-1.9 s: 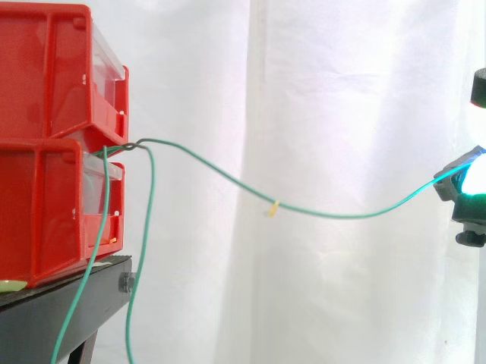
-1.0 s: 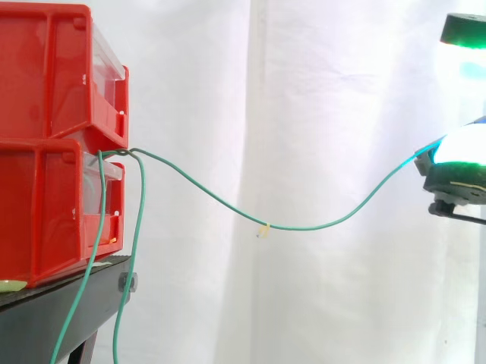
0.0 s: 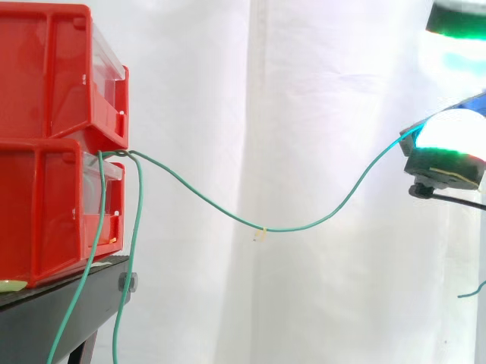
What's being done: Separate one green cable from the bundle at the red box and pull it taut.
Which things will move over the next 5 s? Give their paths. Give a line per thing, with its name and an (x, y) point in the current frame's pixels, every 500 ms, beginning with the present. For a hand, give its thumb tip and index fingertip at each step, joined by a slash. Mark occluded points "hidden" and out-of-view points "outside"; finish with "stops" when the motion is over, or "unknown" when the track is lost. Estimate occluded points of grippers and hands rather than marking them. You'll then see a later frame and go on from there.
green cable with yellow tag: (283, 230) (287, 230) (286, 236) (286, 237) (286, 230) (286, 221) (285, 228) (284, 237) (282, 246) (281, 251) (282, 245)
robot hand with glowing fingertips: (453, 70)/(448, 121) (442, 112)/(443, 140) (437, 123)/(439, 147) (438, 138)/(438, 156) (441, 138)/(437, 151) (445, 131)/(434, 139) (445, 133)/(429, 135) (439, 137)/(421, 130) (432, 142)/(412, 124) (424, 149)/(404, 122) (413, 164)/(397, 133)

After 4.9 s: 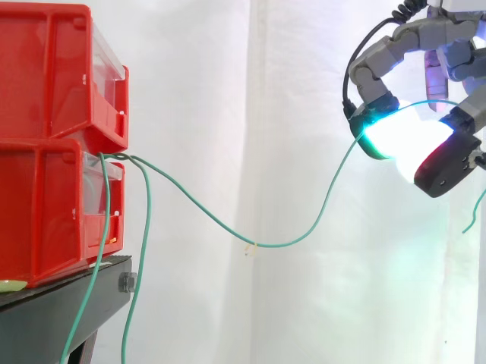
green cable with yellow tag: (281, 245) (289, 245) (285, 249) (283, 253) (282, 256) (281, 258) (281, 259) (281, 261) (281, 258) (281, 256) (284, 260)
robot hand with glowing fingertips: (413, 161)/(396, 132) (412, 177)/(398, 140) (402, 159)/(387, 131) (413, 149)/(397, 137) (429, 142)/(413, 146) (442, 135)/(427, 150) (450, 128)/(438, 145) (459, 121)/(450, 141) (456, 111)/(448, 131) (460, 104)/(451, 124) (463, 108)/(453, 128)

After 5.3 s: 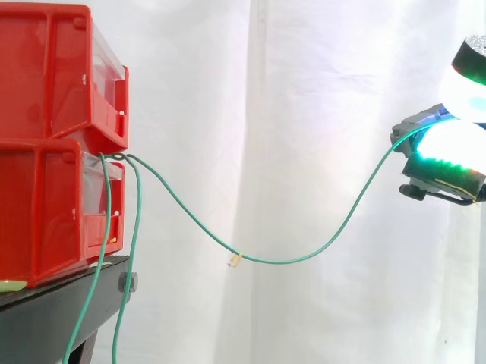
green cable with yellow tag: (286, 262) (286, 262) (287, 261) (287, 262) (287, 262) (287, 251) (288, 239) (289, 234) stops
robot hand with glowing fingertips: (465, 111)/(455, 130) (462, 103)/(455, 131) (459, 95)/(455, 131) (457, 80)/(455, 131) (459, 90)/(454, 132) (462, 108)/(454, 134) (465, 121)/(453, 136) stops

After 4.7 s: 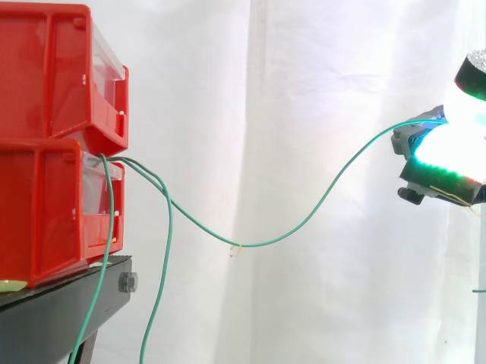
green cable with yellow tag: (289, 234) (289, 234) (291, 227) (293, 219) (296, 212) (299, 193) (299, 195) (299, 201) stops

